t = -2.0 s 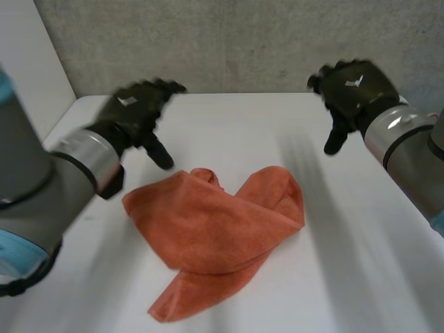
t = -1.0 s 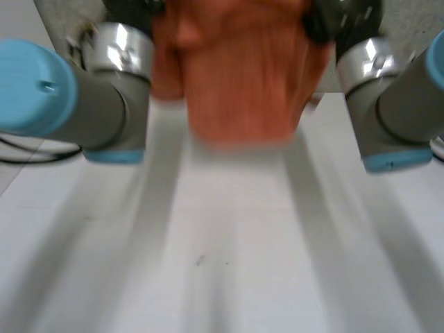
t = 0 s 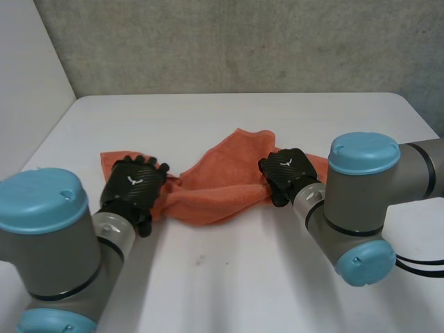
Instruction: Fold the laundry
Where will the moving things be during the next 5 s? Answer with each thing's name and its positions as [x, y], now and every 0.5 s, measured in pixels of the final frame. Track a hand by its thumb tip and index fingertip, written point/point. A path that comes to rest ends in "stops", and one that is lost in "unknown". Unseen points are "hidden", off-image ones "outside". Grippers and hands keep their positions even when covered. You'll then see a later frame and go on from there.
orange towel: [219, 185] [219, 185] [219, 185] [218, 187] [207, 183] [199, 180] [205, 114] [225, 163] [213, 74] [219, 93] [229, 151]
left robot hand: [145, 233]/[165, 169] [123, 233]/[128, 188] [122, 219]/[131, 198] [112, 192]/[121, 177] [98, 159]/[107, 145] [87, 132]/[94, 119] [49, 90]/[57, 71] [76, 129]/[85, 115] [70, 80]/[76, 63] [77, 116]/[83, 97] [85, 175]/[92, 157]
right robot hand: [279, 203]/[263, 171] [278, 206]/[264, 173] [280, 207]/[267, 173] [342, 185]/[327, 144] [318, 194]/[305, 156] [300, 191]/[291, 169] [354, 69]/[347, 49] [377, 123]/[366, 105] [368, 83]/[359, 60] [356, 128]/[352, 99] [354, 188]/[354, 160]

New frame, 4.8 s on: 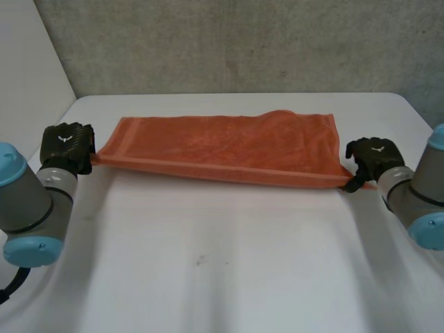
orange towel: [229, 148] [230, 154] [231, 172] [236, 192] [242, 186] [246, 185] [246, 185] [246, 185] [278, 188] [263, 191] [245, 192]
left robot hand: [87, 171]/[93, 153] [83, 181]/[91, 164] [78, 198]/[89, 182] [89, 194]/[101, 176] [119, 162]/[129, 130] [128, 174]/[143, 116] [128, 192]/[144, 126] [129, 197]/[144, 131] [129, 198]/[143, 131] [129, 198]/[143, 131] [179, 198]/[201, 131]
right robot hand: [346, 189]/[348, 157] [366, 186]/[363, 165] [396, 192]/[386, 178] [400, 191]/[386, 174] [370, 156]/[362, 125] [379, 167]/[372, 118] [384, 212]/[373, 177] [388, 210]/[379, 193] [363, 162]/[347, 132] [254, 193]/[232, 158] [255, 223]/[235, 178]

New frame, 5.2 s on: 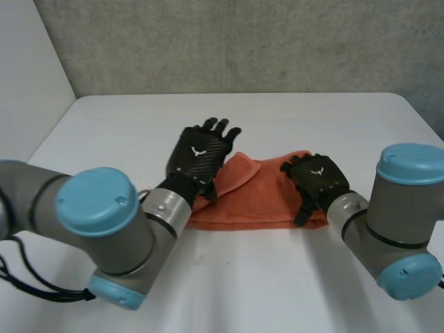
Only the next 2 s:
orange towel: [245, 192] [244, 192] [240, 193] [231, 194] [228, 196]
left robot hand: [212, 198]/[239, 130] [179, 194]/[195, 134] [156, 191]/[165, 134] [146, 193]/[155, 127] [171, 184]/[182, 114]
right robot hand: [299, 222]/[283, 169] [309, 220]/[294, 179] [287, 221]/[271, 191] [216, 227]/[199, 203] [223, 195]/[205, 155]

